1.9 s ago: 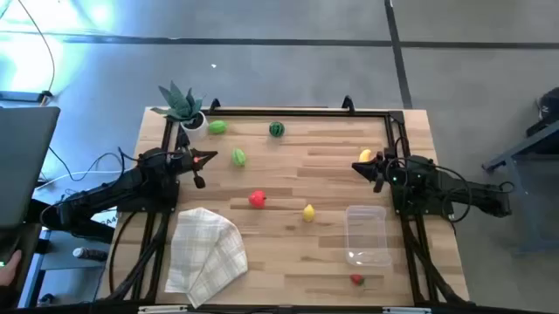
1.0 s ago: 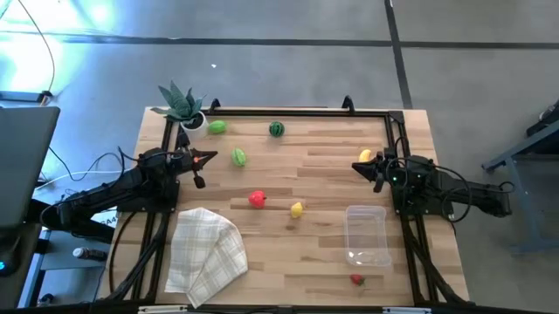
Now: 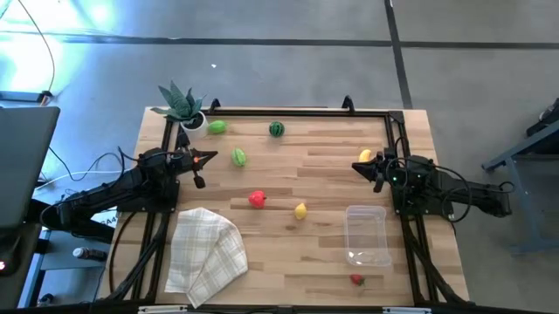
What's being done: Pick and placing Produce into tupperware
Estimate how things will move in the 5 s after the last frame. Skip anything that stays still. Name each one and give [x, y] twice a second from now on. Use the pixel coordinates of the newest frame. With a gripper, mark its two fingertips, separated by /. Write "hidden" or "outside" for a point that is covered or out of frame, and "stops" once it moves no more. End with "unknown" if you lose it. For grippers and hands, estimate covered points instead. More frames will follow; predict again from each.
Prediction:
clear plastic container: [367, 235] [367, 235] [367, 235] [367, 235] [367, 235] [367, 235] [367, 235] [367, 235] [367, 235] [365, 234] [356, 226]
robot's left gripper: [219, 153]/[219, 153] [217, 151]/[217, 151] [197, 140]/[197, 140] [178, 142]/[178, 142] [224, 158]/[224, 158] [222, 168]/[222, 168] stops
robot's right gripper: [352, 165]/[353, 165] [352, 165]/[353, 165] [353, 164]/[353, 164] [354, 160]/[354, 160] [356, 159]/[356, 158] [357, 158]/[356, 157] [390, 149]/[390, 148] [359, 186]/[359, 185] [362, 225]/[363, 225] [354, 231]/[354, 230] [341, 223]/[342, 222]

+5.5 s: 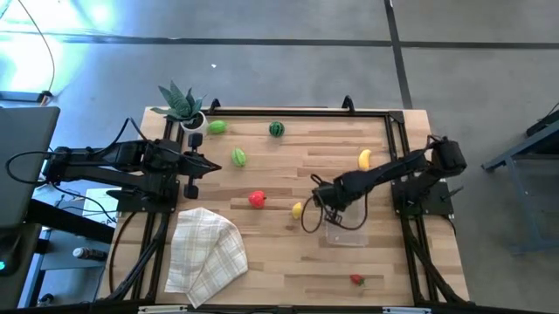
clear plastic container: [347, 217] [339, 195] [327, 182] [320, 184] [317, 192] [302, 190] [292, 185] [294, 182] stops
yellow lemon: [298, 210] [302, 212] [306, 212] [299, 213] [286, 214] [273, 208] [266, 205] stops
robot's right gripper: [335, 202]/[335, 202] [325, 180]/[325, 179] [303, 166]/[304, 165] [318, 177]/[319, 177] [306, 195]/[306, 194] [293, 182]/[293, 182] [287, 169]/[288, 169] [299, 178]/[299, 177] [306, 184]/[306, 183] [303, 184]/[304, 183] [309, 164]/[309, 164]

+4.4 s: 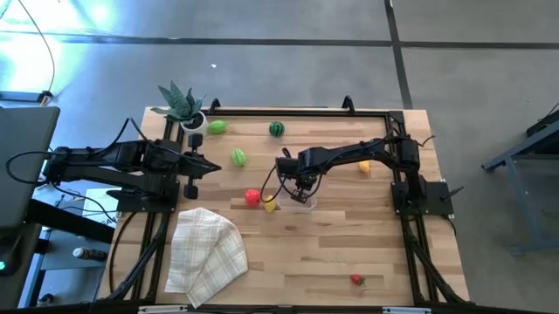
robot's right gripper: [304, 184]/[304, 183] [306, 169]/[307, 169] [333, 158]/[334, 157] [358, 174]/[359, 174] [358, 188]/[359, 187] [378, 169]/[380, 169] [370, 156]/[377, 156] [357, 160]/[364, 162] [362, 154]/[369, 157] [358, 159]/[368, 163] [357, 157]/[371, 162]

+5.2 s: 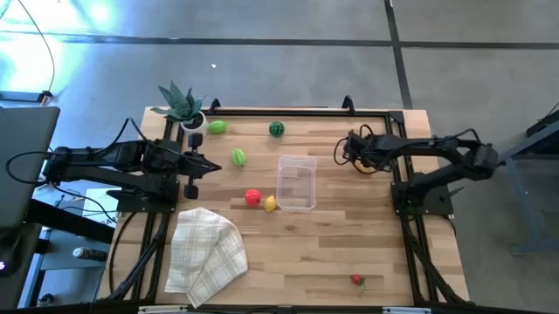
robot's right gripper: [354, 158]/[369, 163] [353, 160]/[367, 165] [353, 160]/[367, 165] [354, 161]/[365, 164] [355, 161]/[363, 163] [356, 161]/[362, 163] [351, 158]/[357, 159] [333, 146]/[339, 145] [303, 153]/[308, 148] [293, 170]/[297, 166] [294, 181]/[298, 176]

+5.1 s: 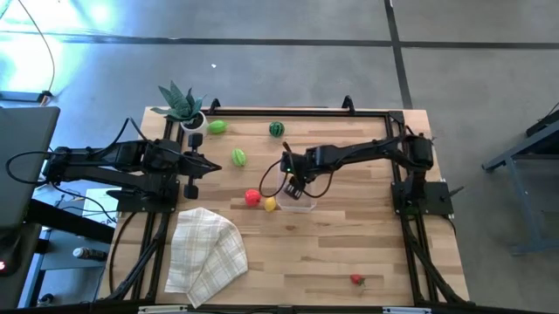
robot's right gripper: [294, 183]/[297, 178] [294, 182]/[297, 177] [294, 182]/[298, 177] [293, 183]/[298, 176] [293, 178]/[298, 170] [316, 188]/[324, 180] [351, 245]/[362, 244] [353, 273]/[361, 269] [360, 270]/[366, 263] [356, 278]/[361, 270] [355, 283]/[361, 273]

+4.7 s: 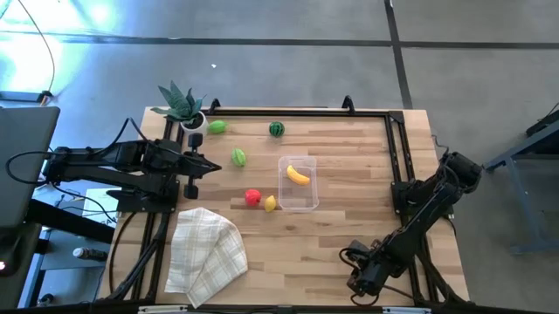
red strawberry: hidden hidden hidden hidden hidden hidden hidden [348, 263] [330, 230] hidden hidden
robot's right gripper: [356, 278]/[361, 270] [354, 285]/[361, 274] [353, 285]/[360, 275] [353, 283]/[360, 273] [354, 281]/[360, 272] [355, 279]/[359, 272] [355, 279]/[358, 272] [351, 276]/[354, 269] [328, 237]/[330, 231] [298, 178]/[301, 173] [296, 188]/[299, 183]

